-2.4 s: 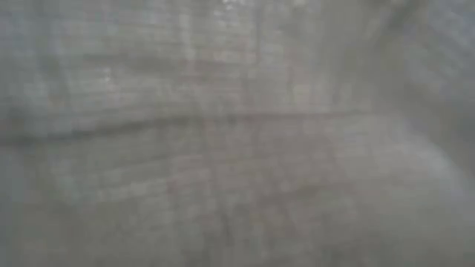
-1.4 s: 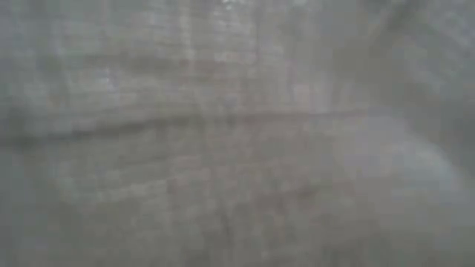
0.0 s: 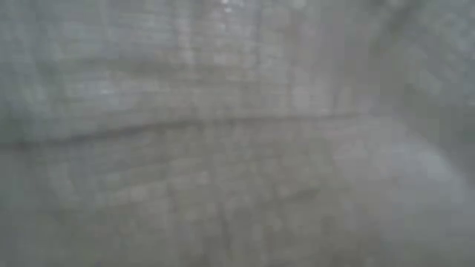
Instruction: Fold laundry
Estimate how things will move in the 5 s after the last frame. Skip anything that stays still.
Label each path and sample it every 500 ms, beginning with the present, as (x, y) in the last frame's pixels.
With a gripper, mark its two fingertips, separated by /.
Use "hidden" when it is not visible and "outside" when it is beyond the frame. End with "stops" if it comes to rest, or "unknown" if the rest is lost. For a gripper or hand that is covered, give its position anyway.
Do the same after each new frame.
white garment: (237, 133) (237, 133) (237, 133) (237, 133) (237, 133) (237, 133) (237, 133) (270, 142) (286, 172) (289, 185) (289, 189)
left gripper: outside outside outside outside outside outside outside (162, 100)/(200, 90) (153, 111)/(193, 106) (148, 152)/(188, 146) (151, 179)/(184, 173)
right gripper: outside outside outside outside outside outside outside outside (325, 128)/(332, 129) (314, 130)/(321, 132) (282, 139)/(289, 141)

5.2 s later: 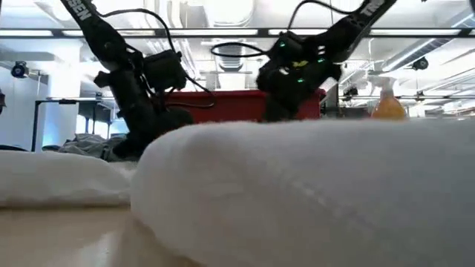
left gripper: (152, 181)/(182, 177) (148, 180)/(170, 177) (146, 172)/(169, 169) (146, 152)/(178, 145) (140, 142)/(170, 136) (138, 141)/(168, 135) (138, 141)/(168, 135) (138, 141)/(168, 135) (138, 141)/(168, 135) (141, 143)/(170, 137) (142, 143)/(172, 138)
right gripper: (266, 144)/(273, 145) (243, 150)/(251, 151) (231, 148)/(238, 150) (224, 148)/(232, 149) (221, 150)/(229, 151) (221, 158)/(231, 159) (219, 153)/(231, 155) (216, 150)/(235, 153) (215, 148)/(241, 152) (230, 138)/(256, 143) (265, 156)/(286, 160)

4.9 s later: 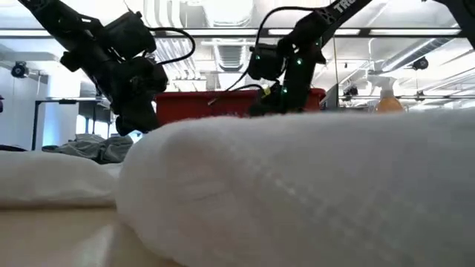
left gripper: (142, 143)/(172, 138) (142, 143)/(172, 138) (142, 143)/(172, 138) (142, 143)/(172, 138) (142, 143)/(172, 138) (143, 142)/(174, 137) (145, 141)/(176, 135) (154, 116)/(187, 103) (202, 104)/(249, 87) (257, 77)/(312, 51) (281, 49)/(339, 18)
right gripper: (263, 154)/(286, 159) (271, 163)/(287, 166) (257, 149)/(270, 152) (240, 145)/(251, 148) (230, 144)/(242, 147) (226, 134)/(245, 139) (221, 116)/(252, 125) (304, 99)/(321, 108) (360, 116)/(373, 120) (347, 92)/(355, 94) (338, 85)/(343, 88)

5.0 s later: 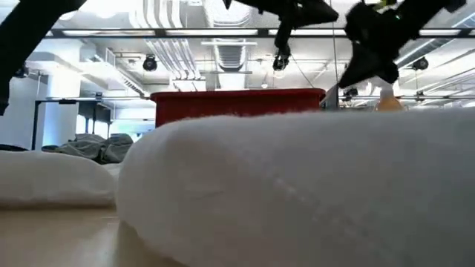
left gripper: (281, 49)/(339, 18) (281, 54)/(339, 27) (281, 54)/(339, 26) (287, 37)/(344, 7) (286, 36)/(341, 6) (272, 46)/(325, 16) (233, 93)/(277, 76) (202, 143)/(236, 139) (200, 156)/(225, 154) (203, 160)/(219, 159) (205, 162)/(215, 162)
right gripper: (338, 85)/(343, 88) (370, 109)/(376, 112) (392, 145)/(408, 148) (398, 164)/(414, 166) (400, 168)/(410, 170) (390, 150)/(396, 151) (370, 123)/(376, 124) (356, 104)/(361, 105) (345, 88)/(350, 90) (334, 77)/(339, 79) (328, 70)/(332, 72)

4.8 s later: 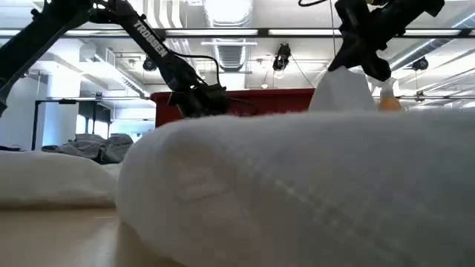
white garment: (284, 183) (284, 175) (285, 168) (281, 162) (274, 158) (270, 161) (266, 166) (261, 171) stops
right gripper: (328, 70)/(332, 72) outside outside outside outside outside outside (0, 67)/(6, 74) (26, 78)/(34, 85) (58, 91)/(70, 98) (82, 102)/(97, 109)

